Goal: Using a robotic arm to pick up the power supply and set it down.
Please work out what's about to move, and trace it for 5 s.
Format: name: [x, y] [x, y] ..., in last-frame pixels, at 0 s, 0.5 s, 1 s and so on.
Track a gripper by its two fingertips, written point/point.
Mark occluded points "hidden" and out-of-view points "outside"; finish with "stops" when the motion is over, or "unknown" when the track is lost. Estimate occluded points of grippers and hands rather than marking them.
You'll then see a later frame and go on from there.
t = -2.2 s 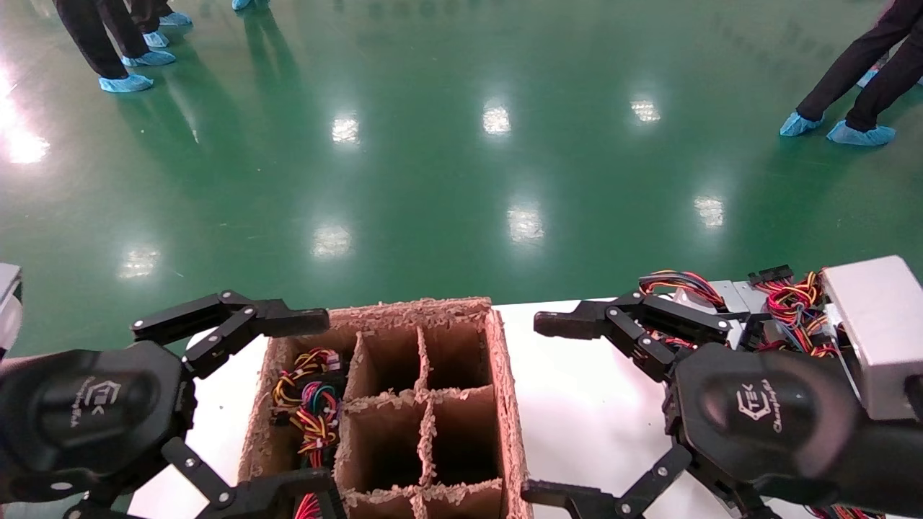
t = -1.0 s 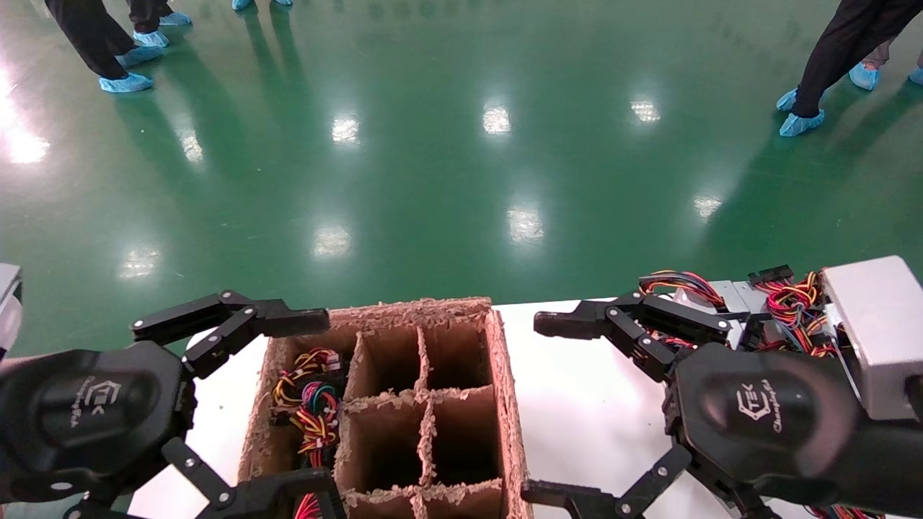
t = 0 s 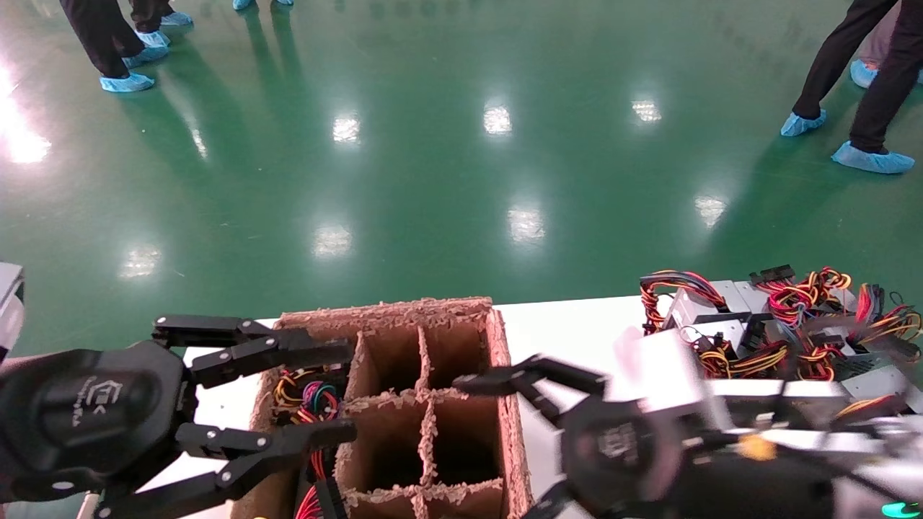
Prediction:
grey power supply with cable bundle: [306, 513] [306, 513] [306, 513] [306, 513] [306, 513] [306, 513] [306, 513] [308, 502] [364, 483] [534, 361] [751, 272]
robot's left gripper: [346, 442]/[345, 352] [354, 409]/[354, 379] [355, 397]/[355, 390] stops
robot's right gripper: [459, 513]/[471, 397] outside/[342, 474] outside outside outside outside outside outside [316, 413]/[320, 395] [605, 162]/[608, 155] [898, 113]/[902, 110]

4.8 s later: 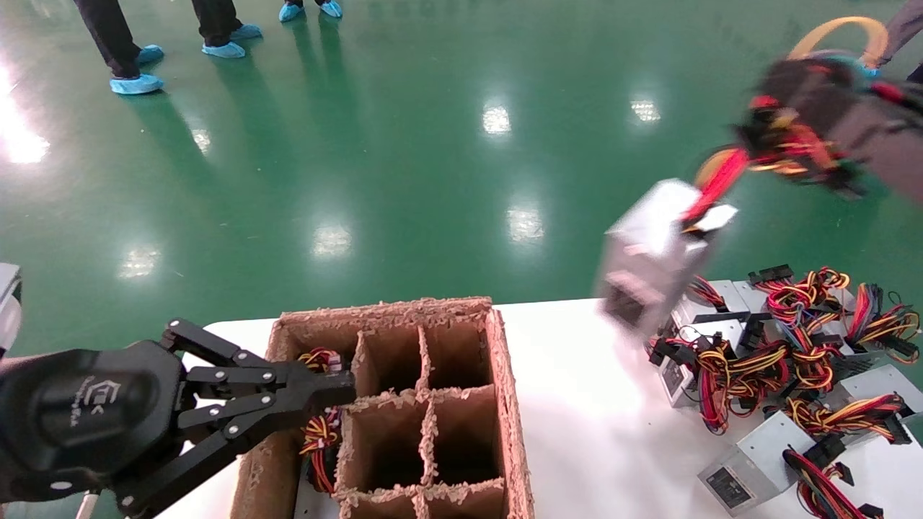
grey power supply with cable bundle: [666, 249] [877, 307] hidden hidden hidden hidden [891, 478] [883, 470] [879, 468] [881, 475] [882, 482]
robot's right gripper: [787, 113]/[790, 109] outside outside outside outside outside outside outside outside outside outside

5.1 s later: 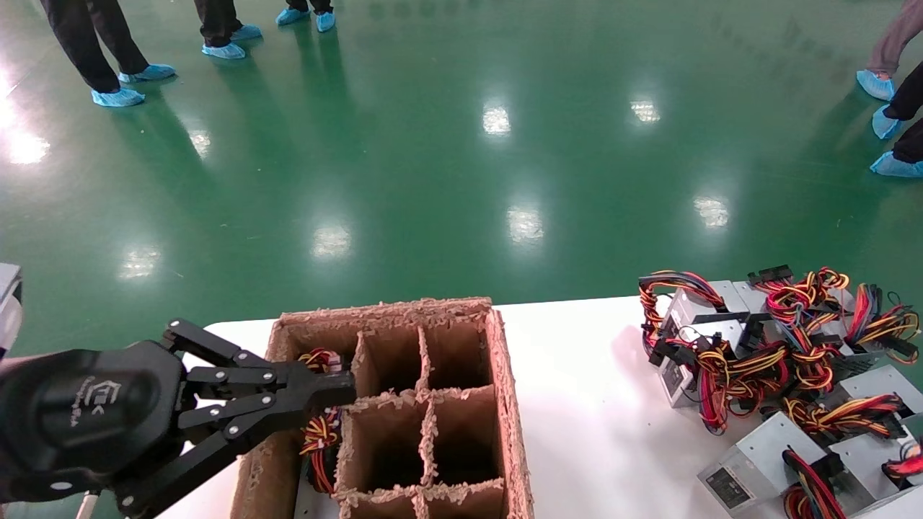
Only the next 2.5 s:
robot's left gripper: [355, 397]/[355, 390] [355, 397]/[355, 390] [355, 397]/[355, 389] [355, 403]/[354, 383] [350, 432]/[348, 359] [335, 465]/[335, 336]
robot's right gripper: outside outside [890, 395]/outside [756, 348]/[800, 323] [653, 341]/[687, 290] [581, 386]/[604, 299]

